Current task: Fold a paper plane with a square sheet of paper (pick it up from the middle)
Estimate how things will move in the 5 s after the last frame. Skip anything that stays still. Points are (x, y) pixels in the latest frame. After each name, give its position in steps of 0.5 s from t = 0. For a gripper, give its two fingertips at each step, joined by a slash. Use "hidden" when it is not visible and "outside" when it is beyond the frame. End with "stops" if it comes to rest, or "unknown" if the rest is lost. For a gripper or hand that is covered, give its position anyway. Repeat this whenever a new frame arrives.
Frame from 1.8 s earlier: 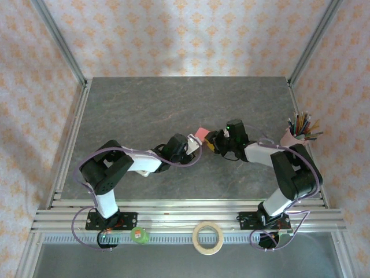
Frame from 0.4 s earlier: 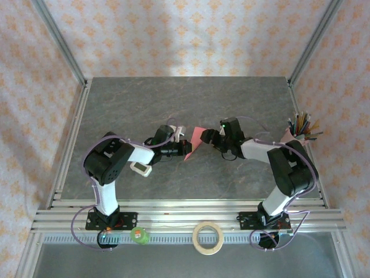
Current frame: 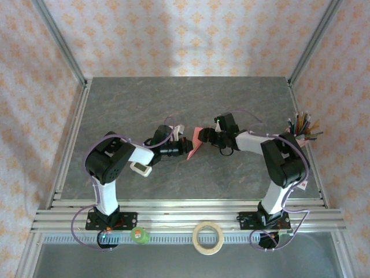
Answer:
robot's left gripper: (195, 146)/(195, 146) (194, 149)/(194, 149) (194, 149)/(194, 149) (192, 150)/(194, 149) (189, 150)/(194, 149) (188, 150)/(193, 150) (188, 150)/(191, 150) (188, 151)/(191, 151) (189, 151)/(191, 151) (189, 151)/(192, 150) (184, 148)/(191, 148)

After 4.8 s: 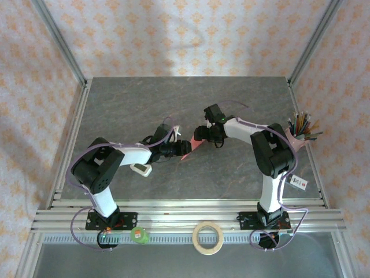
robot's right gripper: (198, 139)/(211, 139) (198, 139)/(211, 140) (198, 139)/(211, 140) (199, 139)/(211, 140) (203, 135)/(215, 137) (194, 137)/(197, 139) stops

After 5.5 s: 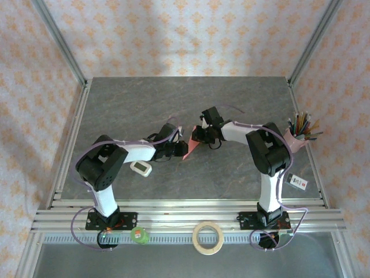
robot's left gripper: (184, 149)/(187, 149) (193, 142)/(194, 142) (194, 147)/(194, 147) (193, 149)/(193, 149) (192, 150)/(192, 150) (188, 156)/(188, 156) (181, 160)/(181, 160) (188, 152)/(188, 152) (186, 155)/(186, 155) (187, 155)/(187, 155) (192, 146)/(192, 146)

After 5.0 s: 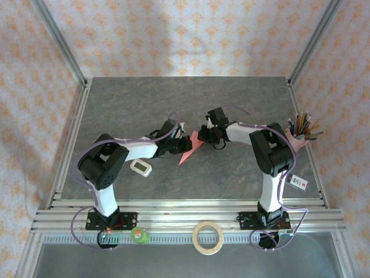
robot's left gripper: (192, 146)/(192, 146) (192, 147)/(192, 147) (192, 147)/(192, 147) (192, 147)/(192, 147) (191, 147)/(191, 147) (191, 147)/(191, 147) (191, 147)/(191, 147) (191, 148)/(191, 148) (198, 143)/(198, 143) (196, 146)/(196, 146) (189, 160)/(189, 160)
robot's right gripper: (199, 138)/(200, 138) (199, 138)/(200, 138) (197, 140)/(197, 140) (196, 144)/(197, 144) (199, 139)/(199, 140) (211, 127)/(211, 127) (202, 137)/(202, 137) stops

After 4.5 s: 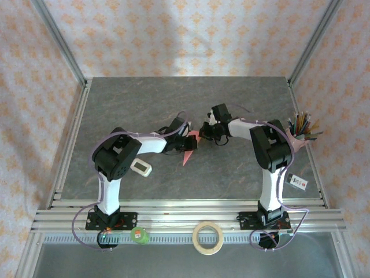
pink paper plane: (191, 143) (192, 142) (192, 142) (192, 142) (192, 144) (192, 145) (193, 143) (187, 136) (182, 136) (189, 144) (190, 145)
robot's left gripper: (196, 146)/(196, 146) (188, 160)/(188, 160) (171, 146)/(176, 145) (137, 130)/(155, 126) (130, 134)/(149, 129) (130, 134)/(149, 129) (130, 134)/(149, 129) (128, 133)/(146, 127) (143, 135)/(157, 129) (162, 144)/(174, 139) (178, 146)/(185, 142)
robot's right gripper: (200, 136)/(200, 136) (200, 136)/(200, 136) (197, 133)/(198, 133) (188, 134)/(200, 136) (188, 137)/(197, 139) (191, 139)/(197, 140) (196, 139)/(197, 139) (195, 124)/(195, 124) (187, 132)/(187, 132) (198, 142)/(198, 142) (198, 142)/(198, 142)

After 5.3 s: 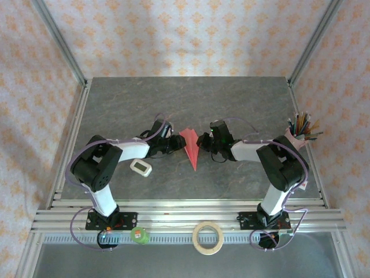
robot's right gripper: (198, 142)/(198, 142) (198, 142)/(198, 142) (198, 137)/(199, 137) (200, 136)/(200, 137) (199, 140)/(200, 140) (198, 138)/(204, 140) (190, 145)/(197, 146) (187, 150)/(195, 151) (184, 152)/(194, 152) (182, 153)/(193, 153) (186, 153)/(195, 152)

